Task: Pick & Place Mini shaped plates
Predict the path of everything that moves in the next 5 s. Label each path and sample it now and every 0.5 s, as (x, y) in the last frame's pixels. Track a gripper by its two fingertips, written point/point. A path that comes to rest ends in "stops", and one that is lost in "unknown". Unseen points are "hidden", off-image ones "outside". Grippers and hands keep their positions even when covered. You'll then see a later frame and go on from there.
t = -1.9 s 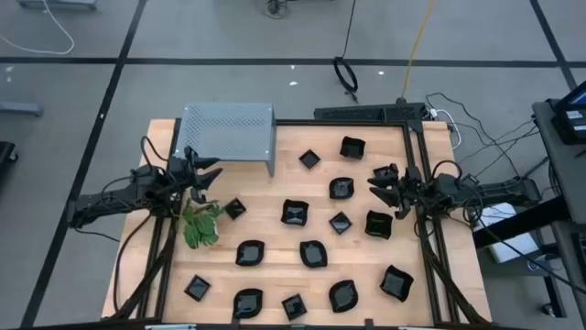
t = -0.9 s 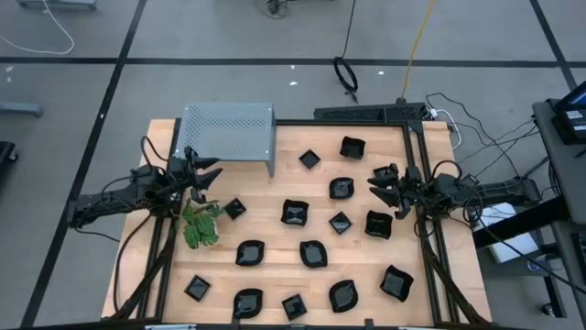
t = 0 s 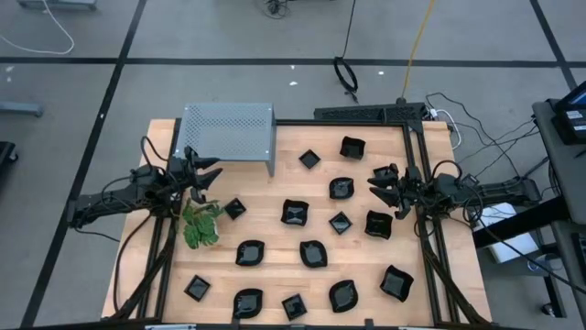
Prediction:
robot's left gripper: (221, 160)/(222, 170) (221, 160)/(222, 170) (221, 160)/(222, 170) (221, 160)/(222, 170) (220, 159)/(221, 169) (215, 156)/(215, 165) (206, 151)/(205, 160) (206, 150)/(204, 160) (231, 160)/(233, 169) (245, 180)/(248, 190) (245, 203)/(250, 212)

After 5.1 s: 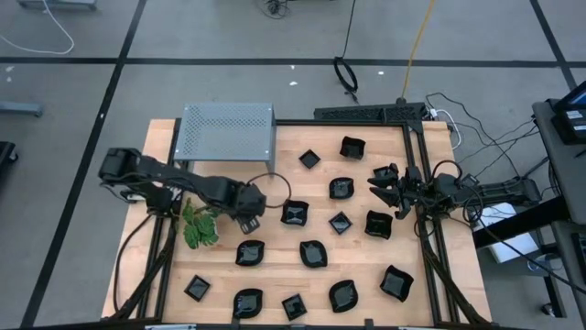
robot's left gripper: (244, 207)/(248, 215) (238, 206)/(243, 214) (239, 208)/(243, 214) (241, 217)/(241, 218) (265, 205)/(265, 205) (260, 159)/(260, 159) (215, 133)/(215, 133) (200, 130)/(201, 130) (203, 129)/(206, 130) (217, 126)/(225, 134) (256, 147)/(260, 158)

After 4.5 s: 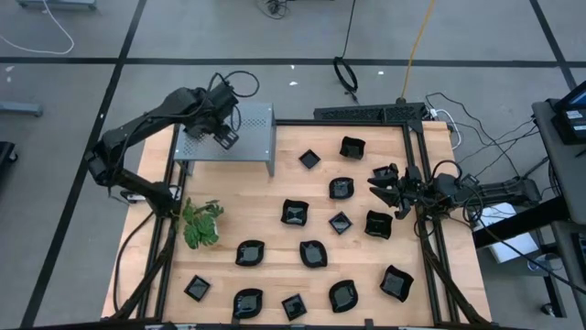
black wavy square plate: (295, 213) (295, 213) (295, 213) (295, 213) (296, 213) (305, 214) (300, 172) hidden hidden (220, 127) (220, 126)
robot's left gripper: (217, 126)/(225, 134) (256, 147)/(260, 158) (291, 196)/(292, 208) (293, 218)/(291, 229) (294, 221)/(293, 226) (301, 225)/(301, 225) (301, 184)/(301, 185) (264, 149)/(264, 149) (231, 135)/(231, 135) (223, 137)/(223, 137) (225, 134)/(227, 137)

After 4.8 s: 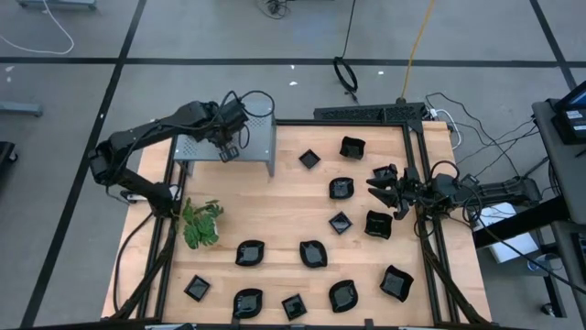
robot's left gripper: (225, 136)/(225, 137) (227, 129)/(230, 136) (257, 141)/(260, 147) (279, 173)/(280, 180) (277, 210)/(278, 217) (273, 225)/(273, 233) (267, 229)/(268, 237) (266, 223)/(267, 231) (265, 246)/(267, 253) (249, 263)/(250, 274) (251, 259)/(251, 267)
robot's right gripper: (367, 191)/(366, 184) (367, 191)/(366, 184) (367, 191)/(366, 184) (367, 191)/(366, 184) (367, 191)/(366, 184) (372, 185)/(370, 179) (383, 174)/(379, 170) (377, 166)/(376, 161) (354, 174)/(356, 168) (348, 179)/(351, 172) (348, 178)/(351, 172)

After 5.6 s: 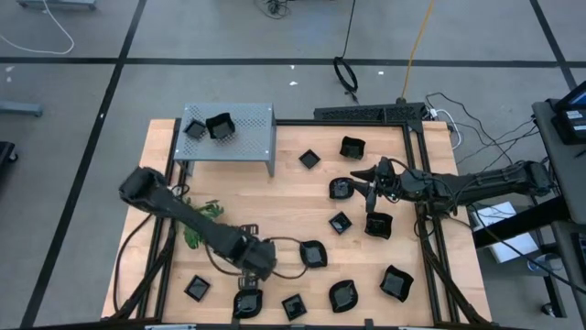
black leaf-shaped plate: hidden (262, 218) hidden hidden hidden (248, 137) (246, 133) (245, 131) hidden hidden (245, 131)
robot's left gripper: (255, 259)/(255, 259) (268, 197)/(268, 197) (259, 146)/(260, 146) (259, 138)/(259, 138) (259, 140)/(259, 140) (254, 143)/(255, 143) (249, 137)/(252, 141) (248, 128)/(255, 136) (261, 127)/(266, 137) (274, 185)/(276, 195) (258, 263)/(262, 273)

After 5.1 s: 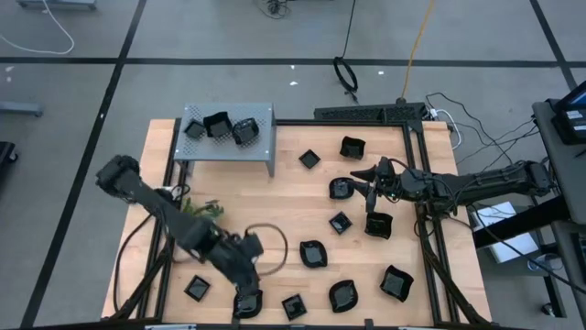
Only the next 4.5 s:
black leaf-shaped plate: (247, 303) (247, 303) (247, 303) (253, 293) (266, 265) (280, 238) (268, 159) (239, 126) (234, 123) (233, 120)
robot's left gripper: (255, 271)/(260, 282) (250, 284)/(251, 296) (251, 282)/(251, 294) (252, 287)/(252, 290) (261, 281)/(262, 282) (280, 223)/(280, 223) (265, 145)/(266, 146) (240, 114)/(241, 115) (242, 116)/(243, 117) (246, 112)/(246, 113)

